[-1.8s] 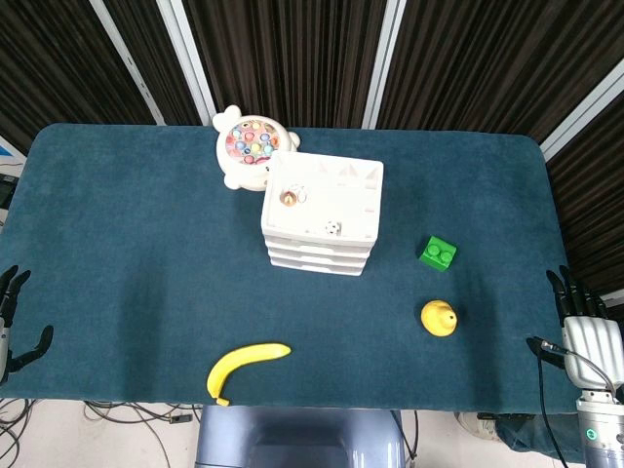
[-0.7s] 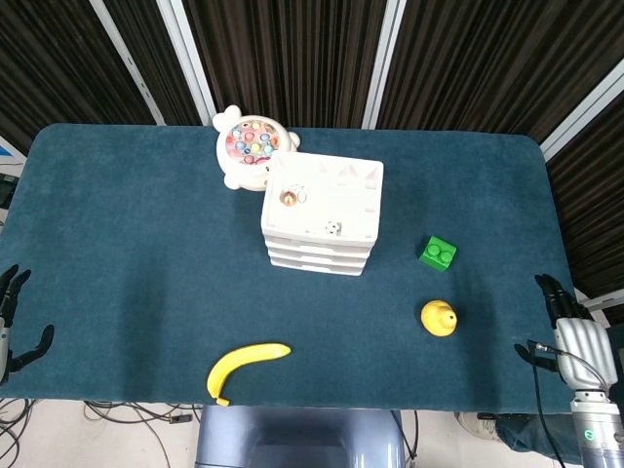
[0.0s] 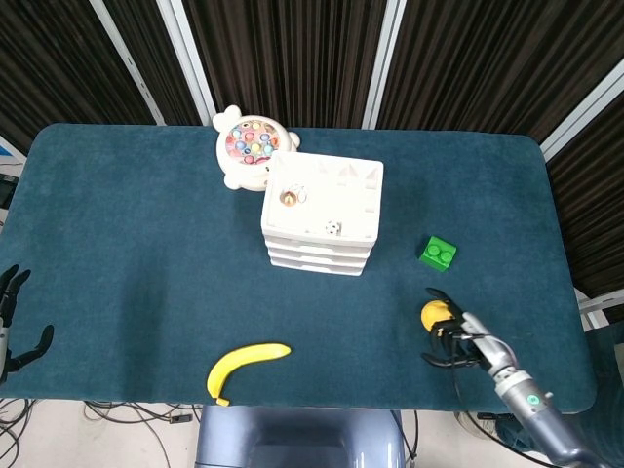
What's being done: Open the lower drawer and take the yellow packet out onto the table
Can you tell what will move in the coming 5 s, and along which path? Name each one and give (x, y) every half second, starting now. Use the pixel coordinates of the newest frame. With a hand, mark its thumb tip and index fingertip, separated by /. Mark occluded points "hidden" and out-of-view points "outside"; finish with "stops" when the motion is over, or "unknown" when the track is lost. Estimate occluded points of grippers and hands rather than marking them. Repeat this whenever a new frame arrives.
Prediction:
left robot hand: (51, 327)/(28, 272) (48, 327)/(25, 271) (47, 326)/(23, 271) (44, 325)/(21, 270) (43, 325)/(20, 270) stops
right robot hand: (423, 355)/(428, 290) (366, 346)/(369, 289) (334, 328)/(340, 277) (315, 319)/(322, 271) (307, 306)/(312, 262) (307, 297)/(309, 258) (305, 295)/(307, 257) (300, 295)/(303, 257) (297, 295)/(301, 256) (295, 296)/(300, 257) (292, 302)/(295, 263)

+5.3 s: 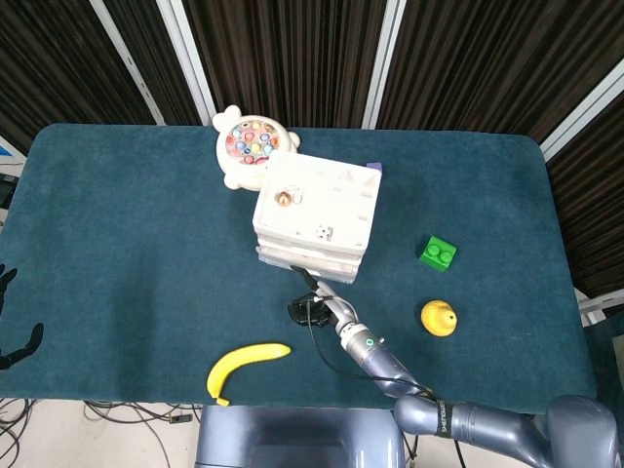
right robot hand: (290, 307)/(292, 267) (288, 314)/(289, 274) (288, 322)/(287, 281) (291, 322)/(287, 282) (291, 326)/(286, 283) (294, 330)/(287, 285) (303, 324)/(295, 276) (309, 321)/(303, 274) (306, 321)/(300, 275) (301, 320)/(296, 274) (300, 319)/(294, 278)

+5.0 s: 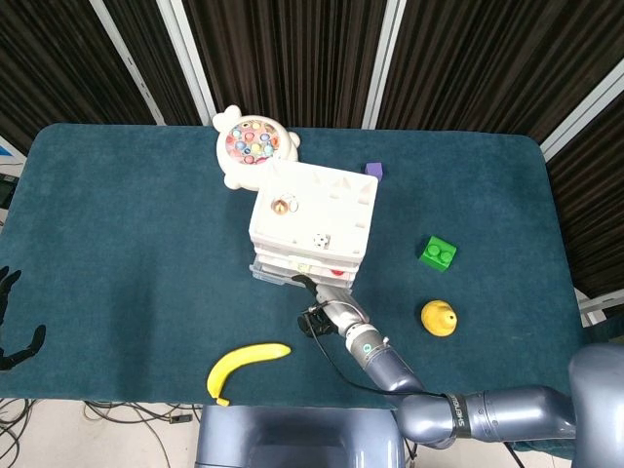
clear plastic drawer: (302, 277) (301, 280) (300, 283) (299, 285) (299, 286) (298, 289) (297, 291) stops
yellow packet: (304, 264) (302, 268) (301, 272) (300, 275) (299, 278) (298, 282) (297, 287) (297, 290) stops
red cap: (337, 269) (337, 273) (336, 278) (335, 283) (334, 286) (333, 290) (332, 295) (332, 297) (331, 301) (331, 301) hidden
right robot hand: (300, 319)/(293, 278) (300, 323)/(292, 285) (301, 329)/(291, 291) (299, 334)/(288, 295) (298, 337)/(287, 299) (298, 342)/(287, 305) (298, 346)/(286, 309) (297, 348)/(285, 312) (300, 345)/(288, 307) (306, 338)/(293, 294) (313, 325)/(294, 275)

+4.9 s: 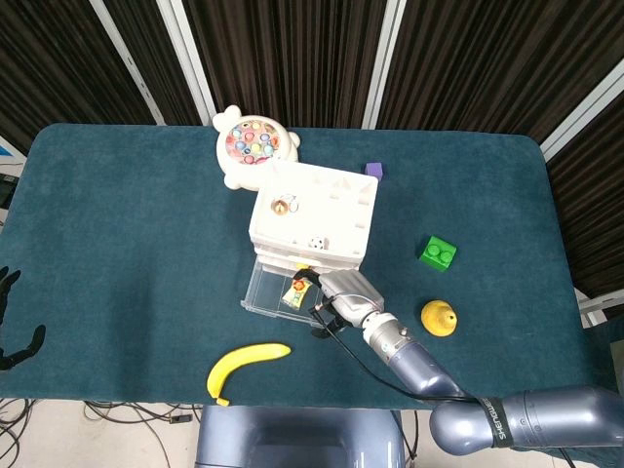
right robot hand: (313, 331)/(295, 277) (312, 308)/(292, 270) (305, 306)/(283, 273) (300, 305)/(278, 275) (296, 305)/(275, 280) (293, 305)/(275, 284) (293, 304)/(276, 285) (293, 303)/(276, 285) (294, 302)/(276, 286) (295, 300)/(279, 288) (296, 298)/(284, 288)

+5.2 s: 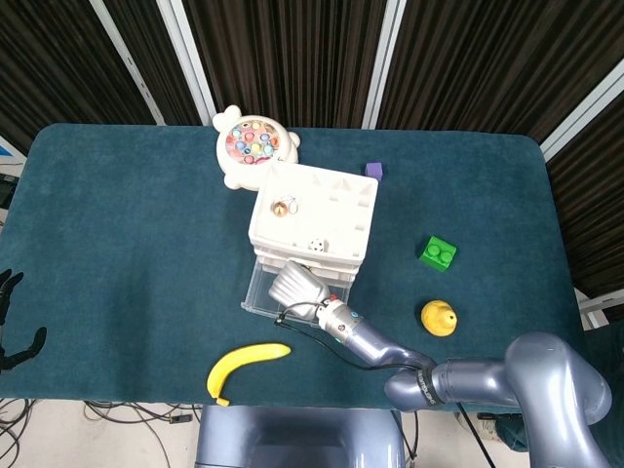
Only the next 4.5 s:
yellow packet: hidden hidden (316, 280) (347, 276) (393, 288) (411, 304) (408, 317) (395, 313) stops
right robot hand: (296, 297)/(286, 289) (298, 295)/(286, 285) (310, 288)/(298, 275) (349, 279)/(336, 265) (395, 291)/(383, 277) (413, 307)/(401, 295) (410, 320)/(397, 305) (412, 311)/(394, 273) (466, 284)/(455, 223) (520, 313)/(528, 258)

